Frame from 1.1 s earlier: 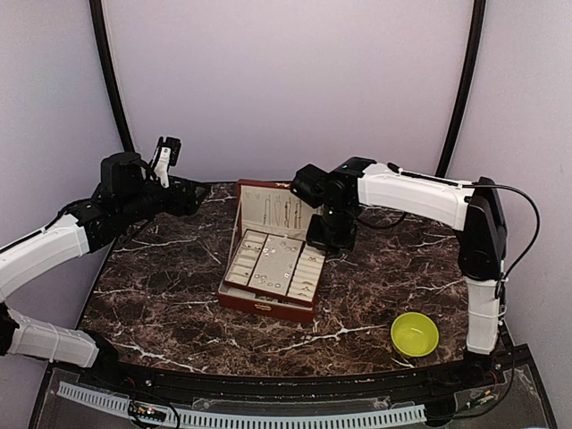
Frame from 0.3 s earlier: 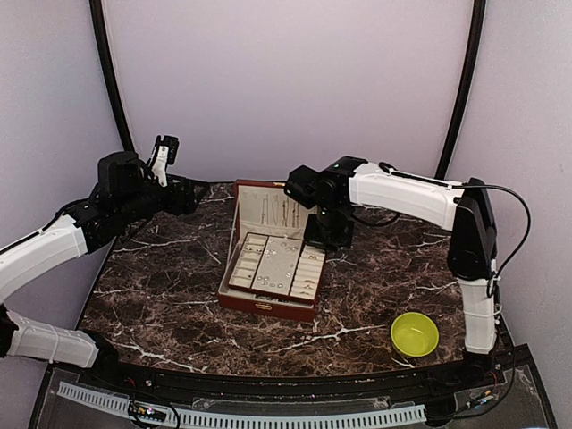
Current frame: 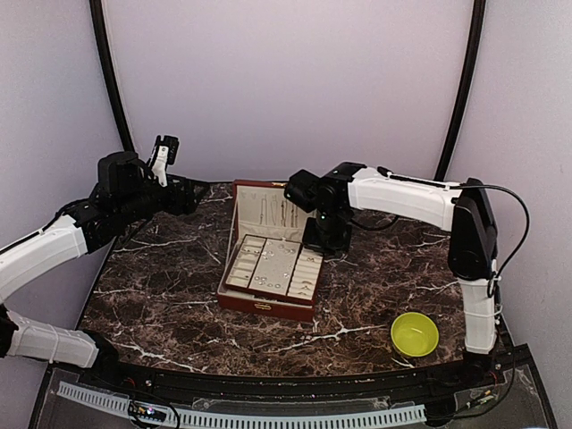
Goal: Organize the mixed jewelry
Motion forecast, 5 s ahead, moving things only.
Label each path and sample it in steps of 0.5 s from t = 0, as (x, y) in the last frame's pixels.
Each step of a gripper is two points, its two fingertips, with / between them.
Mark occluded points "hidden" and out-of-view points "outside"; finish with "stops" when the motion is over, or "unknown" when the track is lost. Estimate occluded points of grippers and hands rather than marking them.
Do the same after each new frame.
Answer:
red-brown jewelry box: (272, 252) (272, 252) (272, 252) (272, 252) (272, 252) (272, 252) (272, 252) (272, 252) (272, 252) (271, 260) (268, 276)
robot's left gripper: (185, 180)/(208, 185) (185, 180)/(208, 185) (186, 181)/(209, 186) (186, 181)/(209, 186) (187, 181)/(209, 187) (187, 181)/(210, 187) (188, 185)/(209, 188) (159, 177)/(179, 174) (152, 172)/(173, 171) stops
robot's right gripper: (324, 254)/(324, 254) (321, 258)/(324, 259) (319, 258)/(323, 259) (318, 256)/(322, 258) (314, 255)/(318, 256) (321, 246)/(337, 252) (351, 224)/(378, 236) (325, 191)/(344, 192) (309, 191)/(322, 185) (306, 203)/(312, 198) (278, 269)/(284, 259)

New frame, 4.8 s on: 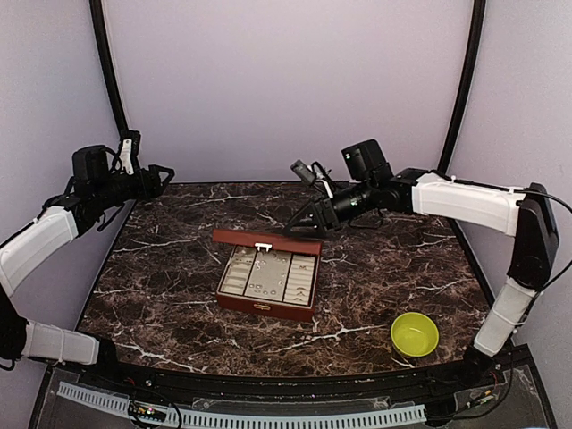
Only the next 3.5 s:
robot's left gripper: (151, 174)/(173, 173) (174, 178)/(191, 181) (223, 253)/(231, 259) (236, 280)/(243, 283) (232, 272)/(243, 275) (239, 229)/(255, 232) (146, 214)/(163, 208) (117, 242)/(143, 239)
robot's right gripper: (284, 234)/(289, 225) (288, 247)/(302, 239) (286, 267)/(301, 263) (284, 287)/(299, 285) (285, 283)/(303, 281) (312, 219)/(338, 223) (403, 204)/(426, 215) (449, 219)/(475, 228)

